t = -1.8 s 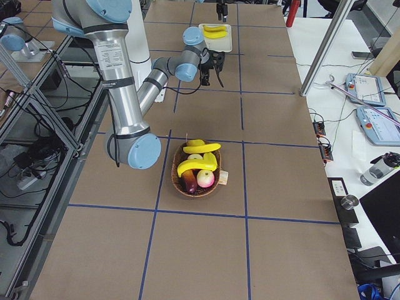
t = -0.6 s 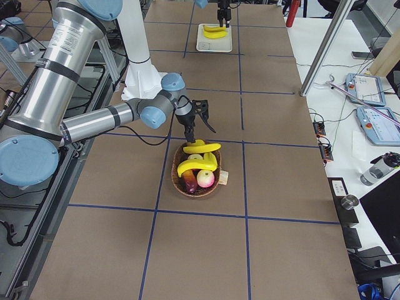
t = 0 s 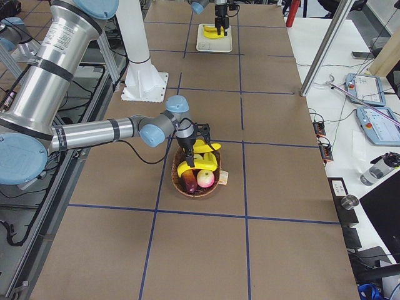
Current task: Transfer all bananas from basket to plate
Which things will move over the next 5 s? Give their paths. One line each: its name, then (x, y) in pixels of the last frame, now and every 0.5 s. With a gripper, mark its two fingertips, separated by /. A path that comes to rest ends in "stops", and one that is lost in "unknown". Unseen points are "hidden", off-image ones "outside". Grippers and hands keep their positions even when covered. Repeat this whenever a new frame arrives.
large curved banana: (196, 166) (196, 166) (197, 164) (201, 159) (204, 153) (208, 142) (214, 108) (220, 75) (217, 60) (210, 53) (209, 51)
robot's left gripper: (219, 36)/(225, 37) (219, 37)/(224, 38) (218, 37)/(224, 38) (218, 37)/(224, 38) (218, 37)/(224, 38) (219, 38)/(224, 38) (219, 39)/(225, 39) (220, 40)/(226, 39) (219, 42)/(225, 39) (211, 50)/(216, 46) (205, 54)/(210, 51)
robot's right gripper: (192, 151)/(193, 166) (190, 154)/(190, 169) (190, 156)/(191, 171) (191, 159)/(191, 167) (192, 158)/(192, 166) (203, 137)/(204, 146) (220, 94)/(221, 102) (213, 63)/(213, 71) (201, 49)/(202, 57) (199, 47)/(199, 54) (198, 46)/(199, 53)

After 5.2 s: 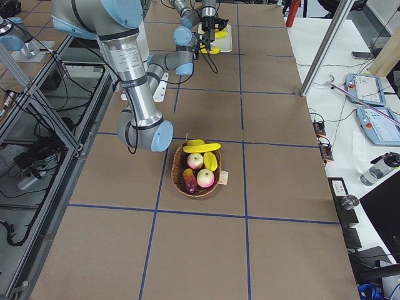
large curved banana: (209, 51) (212, 49) (215, 47) (218, 46) (215, 41) stops
robot's left gripper: (205, 55)/(209, 51) (206, 56)/(208, 55) (207, 56)/(209, 54) (219, 52)/(221, 52) (219, 43)/(221, 45) (216, 41)/(218, 43) (218, 40)/(220, 43) (217, 34)/(220, 40) (218, 31)/(221, 36) (220, 31)/(223, 35) (221, 32)/(224, 35)
robot's right gripper: (198, 45)/(199, 53) (197, 44)/(198, 52) (196, 39)/(197, 55) (197, 43)/(197, 59) (202, 57)/(202, 73) (203, 60)/(203, 76) (203, 59)/(203, 76) (203, 60)/(203, 76) (207, 71)/(205, 87) (202, 100)/(202, 116) (200, 120)/(201, 137)

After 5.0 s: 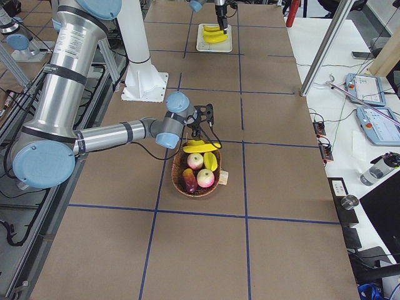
slim yellow banana: (202, 148) (202, 148) (202, 148) (202, 148) (202, 148) (204, 144) (208, 139) (215, 128) (227, 105) (225, 78) (222, 62)
robot's left gripper: (221, 32)/(224, 35) (221, 32)/(225, 35) (221, 32)/(225, 35) (221, 32)/(225, 35) (221, 32)/(225, 35) (221, 32)/(225, 35) (221, 32)/(225, 35) (221, 32)/(225, 35) (223, 33)/(227, 35) (224, 36)/(229, 36) (218, 45)/(222, 43)
robot's right gripper: (200, 122)/(200, 139) (198, 137)/(197, 154) (198, 140)/(197, 155) (196, 141)/(196, 153) (195, 141)/(194, 152) (195, 143)/(194, 150) (194, 140)/(194, 147) (204, 125)/(203, 132) (220, 94)/(220, 101) (217, 72)/(217, 78) (209, 58)/(209, 64)

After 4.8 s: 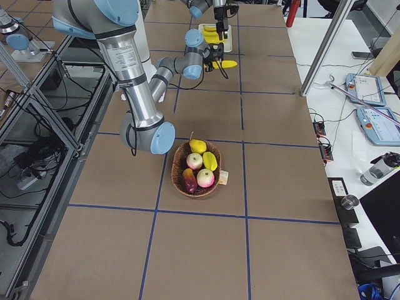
slim yellow banana: (224, 64) (220, 60) (217, 56) (216, 55) (216, 55) (218, 53) (220, 49) (224, 38) (222, 40) (220, 43) (218, 45)
robot's left gripper: (221, 41)/(225, 40) (217, 47)/(221, 45) (216, 53)/(220, 50) (213, 58)/(217, 55) (214, 60)/(215, 59) (215, 59)/(216, 58) (221, 54)/(222, 54) (224, 41)/(225, 42) (220, 40)/(222, 42) (220, 39)/(223, 42) (225, 29)/(228, 33)
robot's right gripper: (213, 63)/(213, 68) (208, 56)/(208, 62) (206, 53)/(206, 59) (204, 54)/(204, 59) (204, 53)/(204, 58) (203, 47)/(203, 61) (204, 46)/(204, 61) (208, 53)/(207, 68) (210, 55)/(210, 70) (225, 61)/(225, 77) (240, 94)/(244, 108)

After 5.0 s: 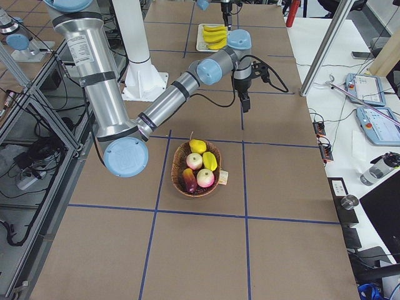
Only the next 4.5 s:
robot's left gripper: (226, 27)/(229, 31) (234, 2)/(234, 7) outside outside stops
robot's right gripper: (241, 97)/(246, 112) (249, 135)/(256, 153) (243, 159)/(249, 180) (235, 168)/(240, 190) (232, 179)/(235, 201) (223, 194)/(225, 218) (223, 198)/(224, 222) stops

